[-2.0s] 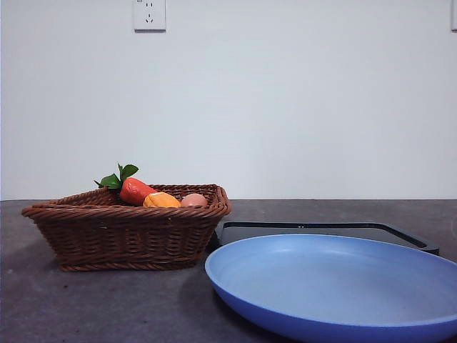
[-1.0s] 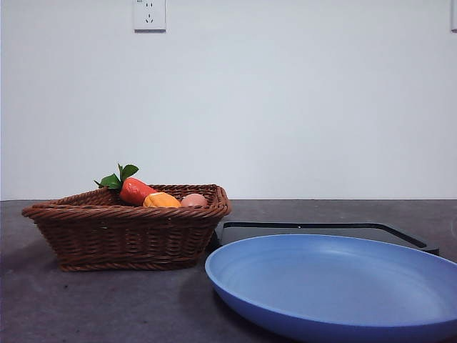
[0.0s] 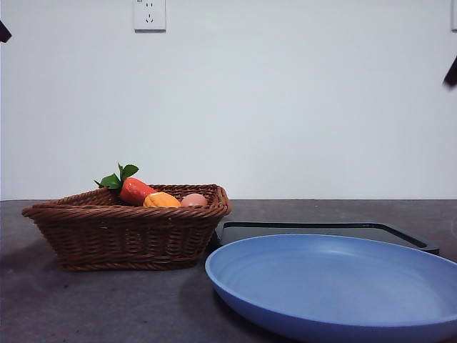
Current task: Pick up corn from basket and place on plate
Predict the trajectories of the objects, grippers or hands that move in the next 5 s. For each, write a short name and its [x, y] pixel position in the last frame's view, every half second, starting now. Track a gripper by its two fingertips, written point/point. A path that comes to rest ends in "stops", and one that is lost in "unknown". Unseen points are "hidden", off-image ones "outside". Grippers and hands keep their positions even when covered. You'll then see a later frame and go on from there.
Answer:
blue plate: [340, 287] [340, 287] [336, 287] [359, 263] [395, 177] [406, 154] [407, 152] [407, 150] [359, 142] [320, 169] [319, 170]
orange-yellow corn cob: [162, 205] [162, 205] [162, 205] [162, 205] [162, 205] [162, 205] [163, 205] [159, 204] [157, 123] [264, 89] [298, 154]
left gripper: [6, 41]/[11, 36] [6, 41]/[11, 36] [6, 41]/[11, 36] [31, 33]/[36, 28] [65, 118]/[113, 80] [131, 183]/[182, 169] [142, 210]/[194, 205] [145, 212]/[178, 209] [143, 134]/[178, 129] [242, 106]/[290, 90] [263, 160]/[318, 151]
right gripper: outside [414, 242]/[450, 265] [420, 274]/[433, 286] [438, 237]/[446, 248] outside outside outside outside [440, 128]/[447, 137] [391, 176]/[398, 182] [390, 175]/[397, 181]

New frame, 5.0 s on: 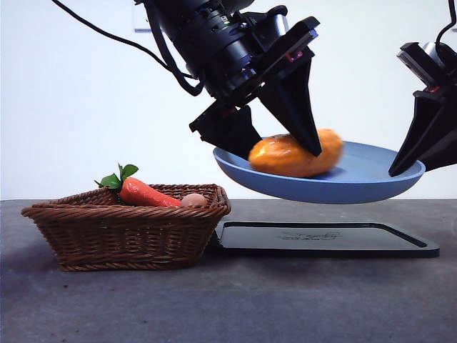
blue plate: [319, 170] [322, 172] [328, 184] [314, 217] [312, 225] stops
orange-yellow corn cob: [296, 154] [330, 165] [339, 180] [322, 211] [318, 218] stops
left gripper: [263, 164]/[318, 155] [274, 84]/[317, 55] [267, 45]/[305, 8] [264, 39]/[301, 1] [260, 41]/[298, 4] [253, 45]/[284, 15] [250, 44]/[265, 31] [257, 32]/[263, 27] [200, 23]/[206, 18] outside outside
right gripper: [390, 175]/[397, 182] [393, 173]/[399, 180] [391, 184]/[396, 191] [375, 219]/[380, 225] [374, 184]/[389, 200] [381, 131]/[403, 146] outside [407, 20]/[415, 26] outside outside outside

